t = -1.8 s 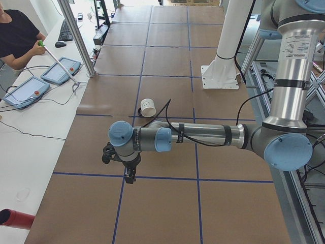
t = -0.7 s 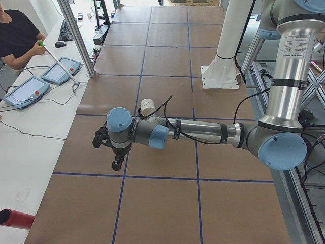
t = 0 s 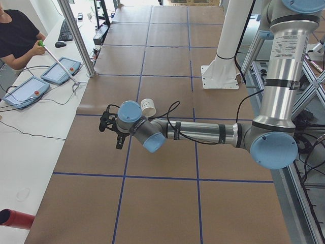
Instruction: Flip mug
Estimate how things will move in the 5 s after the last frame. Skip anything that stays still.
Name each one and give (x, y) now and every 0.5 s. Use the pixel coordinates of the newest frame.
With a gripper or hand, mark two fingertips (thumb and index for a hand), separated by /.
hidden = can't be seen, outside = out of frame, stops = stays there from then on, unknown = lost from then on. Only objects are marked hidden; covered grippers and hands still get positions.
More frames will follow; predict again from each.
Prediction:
robot's left gripper: (119, 145)/(123, 129) (128, 137)/(130, 121) (139, 132)/(140, 117) (145, 125)/(144, 110) (149, 120)/(148, 107) (152, 116)/(150, 104) (152, 113)/(150, 101) (151, 110)/(149, 98) (151, 109)/(149, 97) (150, 108)/(148, 97) (149, 102)/(149, 99)

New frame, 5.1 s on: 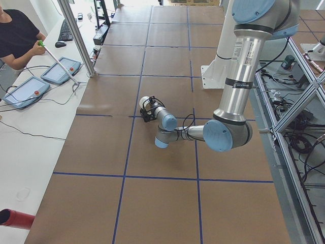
white mug with black handle: (145, 104) (146, 94) (146, 83) (147, 73) (147, 65) (151, 62) (155, 64) (155, 66) (156, 69) (158, 70) (159, 71)
robot's left gripper: (149, 101)/(149, 100) (151, 92)/(151, 91) (149, 80)/(149, 79) (144, 63)/(144, 62) (145, 58)/(145, 57) (153, 57)/(153, 56) (158, 57)/(158, 57) (158, 60)/(158, 60) (160, 65)/(160, 65) (161, 66)/(162, 66) (161, 67)/(164, 64)

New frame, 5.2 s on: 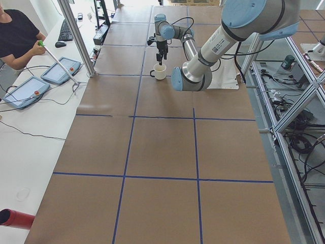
human hand: (42, 46)/(45, 50) (42, 46)/(45, 50) (42, 46)/(45, 50) (42, 46)/(45, 50) (42, 46)/(45, 50) (42, 46)/(45, 50) (42, 46)/(45, 50) (42, 46)/(45, 50) (36, 42)/(42, 48) (33, 40)/(40, 47) (33, 40)/(40, 47)
robot's left gripper: (161, 65)/(165, 61) (152, 57)/(158, 50) (142, 63)/(147, 55) (127, 83)/(135, 74) (117, 115)/(126, 104) (119, 158)/(128, 143) (121, 182)/(129, 165) (128, 180)/(136, 163) (136, 179)/(142, 161) (139, 181)/(143, 163) (139, 182)/(143, 163)

